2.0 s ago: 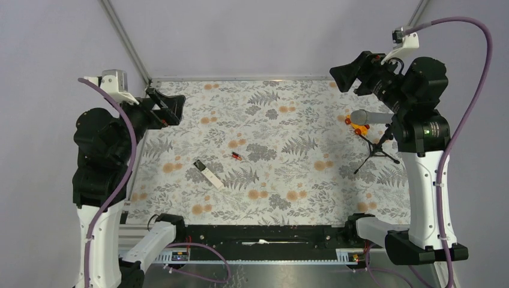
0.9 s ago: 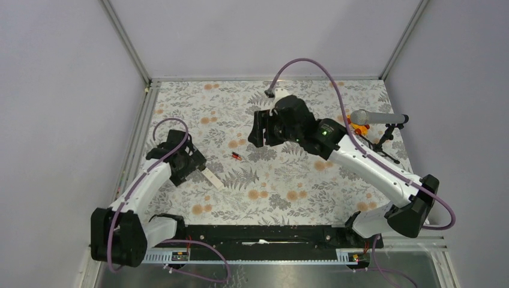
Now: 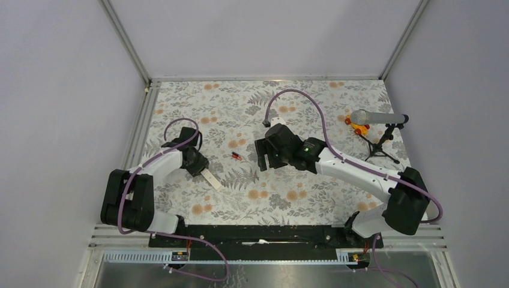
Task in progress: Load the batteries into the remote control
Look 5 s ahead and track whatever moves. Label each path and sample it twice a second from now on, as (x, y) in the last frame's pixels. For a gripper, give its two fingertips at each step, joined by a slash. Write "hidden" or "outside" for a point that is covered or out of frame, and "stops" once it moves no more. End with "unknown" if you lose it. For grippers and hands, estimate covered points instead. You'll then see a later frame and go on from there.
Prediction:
white remote control: (208, 175) (219, 141) (228, 128) (228, 127) (235, 125) (233, 134) (230, 140) (230, 142) (231, 144) (231, 143) (231, 139)
white battery cover: hidden hidden hidden hidden (235, 125) (234, 134) (231, 139) (231, 141) (231, 143) (231, 142) (232, 139)
robot's left gripper: (201, 171)/(206, 167) (218, 133)/(223, 130) (229, 114)/(230, 114) (230, 114)/(230, 114) (220, 106)/(230, 112) (222, 118)/(228, 138) (229, 130)/(227, 145) (231, 140)/(229, 148) stops
robot's right gripper: (259, 163)/(277, 158) (229, 152)/(246, 150) (218, 143)/(223, 143) (229, 145)/(229, 145) (238, 142)/(242, 138) (247, 152)/(249, 145) (245, 157)/(246, 150) (244, 159)/(244, 152) (243, 160)/(244, 153) (243, 159)/(244, 152) (246, 156)/(247, 148)

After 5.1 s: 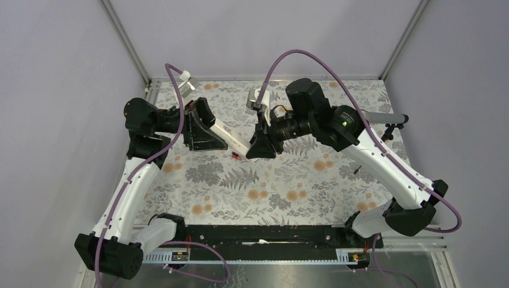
white remote control: (231, 138) (232, 140) (233, 141) (234, 142) (233, 141) (235, 132) (236, 120) (235, 114) stops
white battery cover: (232, 138) (233, 139) (234, 140) (235, 141) (234, 140) (236, 131) (236, 120) (235, 113) stops
robot's left gripper: (232, 137)/(228, 145) (232, 137)/(228, 143) (232, 135)/(228, 144) (232, 136)/(228, 143) (231, 137)/(229, 142) (231, 116)/(232, 121) (229, 111)/(231, 117) (227, 108)/(227, 117) stops
robot's right gripper: (246, 154)/(247, 147) (246, 156)/(247, 149) (246, 157)/(248, 150) (247, 157)/(248, 150) (247, 158)/(249, 151) (252, 131)/(264, 119) (256, 108)/(264, 111) (254, 101)/(252, 112) (250, 106)/(248, 112) (251, 107)/(249, 111) (253, 110)/(253, 116)

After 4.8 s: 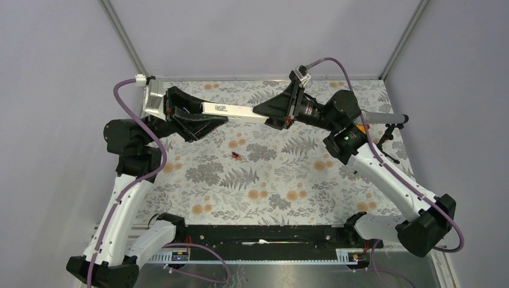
white remote control: (235, 113) (235, 115) (234, 116) (234, 118) (234, 119) (228, 125) (227, 135) stops
white battery cover: (235, 112) (235, 114) (235, 116) (236, 118) (237, 119) (239, 116) (253, 121) (276, 153) (282, 166) (281, 170) (278, 175)
robot's left gripper: (225, 106)/(227, 115) (227, 109)/(229, 117) (227, 110)/(229, 118) (228, 114)/(230, 122) (226, 116)/(229, 123) (224, 119)/(228, 126) (224, 130)/(228, 135) (222, 133)/(226, 138) stops
robot's right gripper: (253, 108)/(251, 114) (254, 113)/(257, 117) (253, 121)/(256, 125) (251, 121)/(256, 126) (255, 122)/(256, 123) (263, 113)/(263, 114) (273, 113)/(273, 113) (290, 151)/(290, 151) (288, 166)/(288, 166) (288, 161)/(292, 161) (285, 147)/(301, 149)

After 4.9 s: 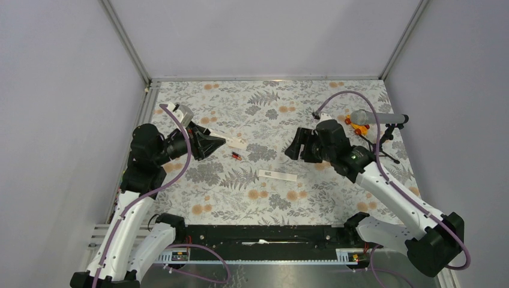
white remote control: (227, 138) (229, 140) (229, 151) (227, 166) (227, 168) (222, 148) (227, 126) (229, 125) (213, 131) (186, 149) (179, 154)
robot's left gripper: (221, 134)/(225, 139) (221, 133)/(225, 138) (227, 142)/(228, 150) (223, 157)/(221, 168) (224, 158)/(222, 169) (210, 132)/(219, 164) (216, 120)/(223, 128) (224, 114)/(228, 113) (231, 118)/(233, 117) (171, 139)/(176, 136) (170, 142)/(175, 139)
robot's right gripper: (286, 152)/(301, 153) (288, 141)/(300, 138) (253, 157)/(257, 145) (247, 179)/(236, 158) (237, 182)/(232, 177) (226, 168)/(224, 163) (227, 139)/(231, 135) (228, 140)/(232, 137) (227, 150)/(239, 142) (235, 153)/(240, 151) (226, 154)/(231, 151)

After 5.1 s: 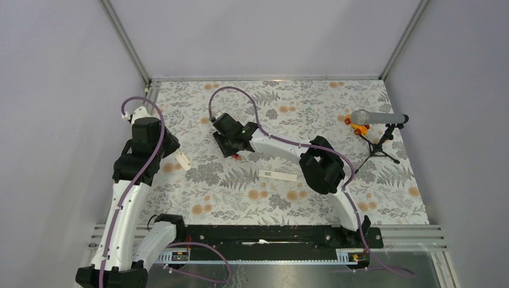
white remote control: (179, 154) (180, 154) (179, 153) (180, 152) (180, 152) (181, 153) (186, 151) (203, 143) (211, 132) (219, 128) (219, 125)
red battery: (236, 158) hidden hidden (238, 156) (238, 156) (239, 157) (241, 158) hidden (232, 125) (222, 125) (220, 126)
robot's left gripper: (170, 142)/(175, 139) (173, 142)/(178, 139) (172, 140)/(177, 137) (173, 140)/(178, 137) (175, 140)/(180, 137) (176, 140)/(180, 137) (180, 139)/(184, 136) (204, 132)/(207, 131) (214, 120)/(216, 120) (220, 115)/(220, 113) (220, 114)/(220, 111)
robot's right gripper: (224, 153)/(229, 150) (231, 161)/(236, 157) (231, 158)/(237, 153) (233, 154)/(238, 150) (235, 158)/(239, 154) (236, 159)/(240, 155) (239, 157)/(241, 156) (241, 146)/(243, 145) (228, 126)/(230, 125) (220, 127)/(222, 126) (218, 126)/(220, 125)

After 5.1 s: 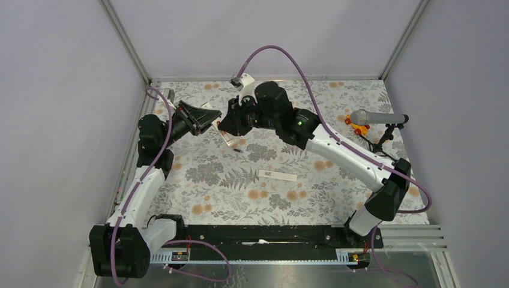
white remote control: (219, 125) (220, 125) (218, 121) (216, 118) (215, 116) (213, 114) stops
robot's left gripper: (220, 114)/(220, 111) (220, 113)/(219, 110) (218, 110)/(218, 107) (218, 109)/(217, 106) (215, 106)/(215, 103) (212, 102)/(211, 99) stops
robot's right gripper: (219, 126)/(221, 125) (220, 128)/(222, 126) (220, 127)/(222, 126) (218, 127)/(223, 124) (213, 116)/(230, 110) (212, 116)/(229, 123) (207, 112)/(220, 123) (208, 117)/(217, 125) (208, 118)/(215, 124) (211, 121)/(218, 126) (210, 113)/(222, 119)

